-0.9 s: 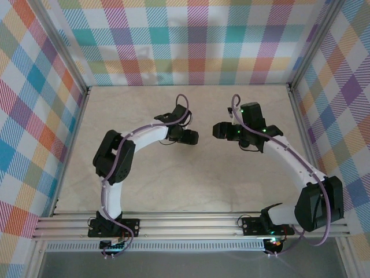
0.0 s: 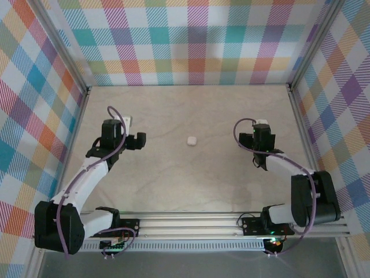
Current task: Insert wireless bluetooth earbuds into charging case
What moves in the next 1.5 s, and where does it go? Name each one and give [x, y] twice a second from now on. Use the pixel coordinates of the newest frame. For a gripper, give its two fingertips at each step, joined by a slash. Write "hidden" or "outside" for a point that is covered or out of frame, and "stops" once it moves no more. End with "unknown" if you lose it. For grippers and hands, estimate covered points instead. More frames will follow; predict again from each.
robot's left gripper: [120, 132]/[141, 135] [116, 142]/[136, 143] [121, 138]/[140, 138] [121, 138]/[140, 138]

